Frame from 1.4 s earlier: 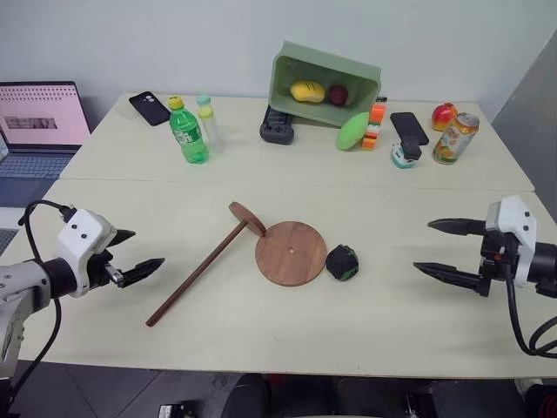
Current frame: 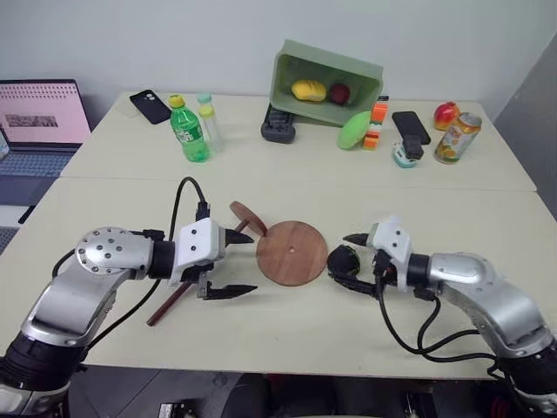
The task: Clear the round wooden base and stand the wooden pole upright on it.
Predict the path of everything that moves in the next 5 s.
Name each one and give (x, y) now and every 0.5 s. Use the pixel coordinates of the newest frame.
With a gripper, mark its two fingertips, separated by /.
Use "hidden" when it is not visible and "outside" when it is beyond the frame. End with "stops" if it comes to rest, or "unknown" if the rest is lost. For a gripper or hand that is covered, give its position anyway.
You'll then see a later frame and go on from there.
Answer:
black and green faceted ball: (342, 262) (345, 255) (396, 223) (431, 207) stops
wooden pole with round top: (211, 258) (211, 258) (211, 258) hidden (211, 258) (211, 258) (211, 258) (211, 258) (213, 246) (235, 199) (295, 137)
left gripper: (254, 241)/(258, 287) (268, 236)/(270, 284) (303, 215)/(308, 264) (331, 199)/(339, 249) (310, 185)/(323, 230) (240, 210)/(255, 246) (216, 226)/(232, 255) (218, 237)/(230, 257) (224, 240)/(229, 248) (246, 197)/(250, 201) (305, 149)/(311, 155)
right gripper: (343, 238)/(328, 274) (342, 243)/(331, 266) (392, 217)/(385, 231) (431, 203)/(427, 220) (433, 207)/(426, 229) (376, 222)/(365, 262) (340, 234)/(328, 284) (332, 238)/(320, 290) (332, 245)/(321, 296) (339, 246)/(329, 296) (350, 243)/(335, 286)

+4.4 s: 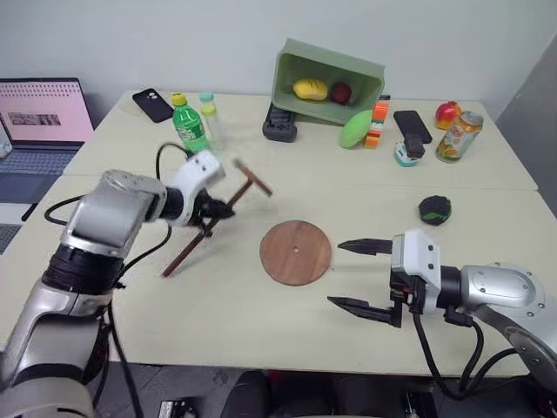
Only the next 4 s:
wooden pole with round top: (220, 216) (294, 131) (300, 160) (302, 164) (304, 168) (302, 172) (296, 180) stops
left gripper: (231, 210)/(235, 214) (304, 144)/(310, 150) (309, 171)/(315, 176) (310, 173)/(317, 179) (312, 175)/(318, 181) (310, 179)/(316, 185) (305, 187)/(311, 193) (304, 191)/(310, 197) (295, 212)/(306, 226)
right gripper: (337, 246)/(327, 298) (350, 242)/(335, 286) (351, 247)/(332, 285) stops

